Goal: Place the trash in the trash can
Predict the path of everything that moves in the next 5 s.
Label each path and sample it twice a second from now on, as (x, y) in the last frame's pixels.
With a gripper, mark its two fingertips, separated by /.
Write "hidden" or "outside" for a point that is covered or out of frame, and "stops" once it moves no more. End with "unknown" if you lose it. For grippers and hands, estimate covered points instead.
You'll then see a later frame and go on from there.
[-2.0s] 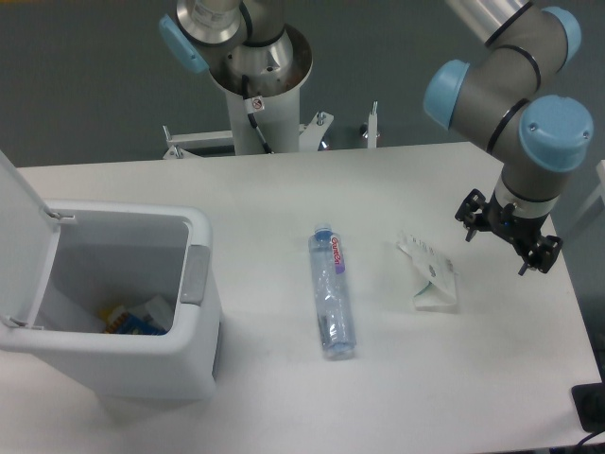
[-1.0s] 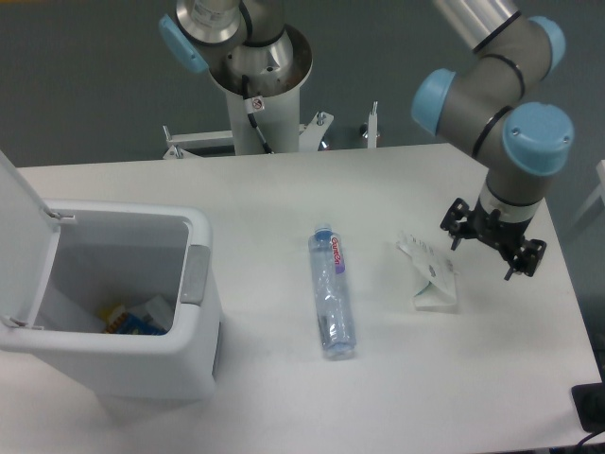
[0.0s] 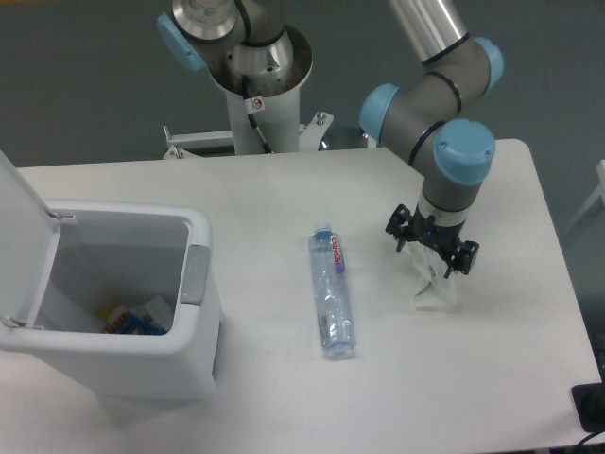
white plastic wrapper: (431, 275) (431, 280) (423, 279) (425, 302) (361, 310) (293, 315) (206, 290) (142, 281) (150, 312) (152, 319) (152, 319)
gripper: (444, 271)/(400, 247) (429, 273)/(415, 265) (430, 270)/(430, 270) (440, 291)/(440, 291) (397, 315)/(397, 315) (321, 334)/(321, 334) (229, 277)/(229, 277) (141, 257)/(141, 257) (163, 284)/(92, 242) (264, 290)/(190, 258) (367, 337)/(297, 314)

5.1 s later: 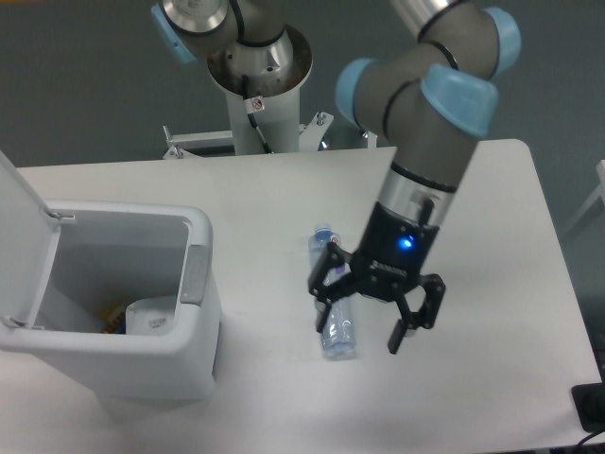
clear plastic water bottle: (332, 293) (332, 293) (332, 293) (332, 293) (332, 293) (332, 293) (330, 303) (327, 322) (305, 350) (295, 347) (217, 312)
gripper: (395, 353)/(328, 333) (401, 348)/(342, 338) (381, 347)/(326, 341) (369, 333)/(316, 328) (362, 329)/(312, 324) (356, 328)/(320, 324) (351, 328)/(325, 325) (343, 360)/(314, 357) (322, 392)/(289, 387) (316, 380)/(276, 367) (249, 340)/(203, 312)

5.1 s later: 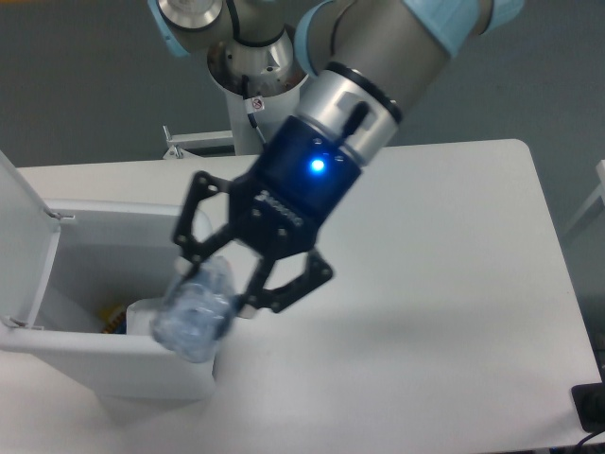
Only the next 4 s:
clear plastic water bottle: (199, 305) (133, 295) (108, 288) (113, 287) stops
gripper: (222, 327)/(176, 296) (115, 324)/(76, 290) (125, 331)/(60, 271) (140, 331)/(73, 271) (287, 339)/(212, 295) (450, 351)/(379, 329) (514, 315)/(448, 303) (520, 291)/(464, 267) (518, 294)/(462, 269)

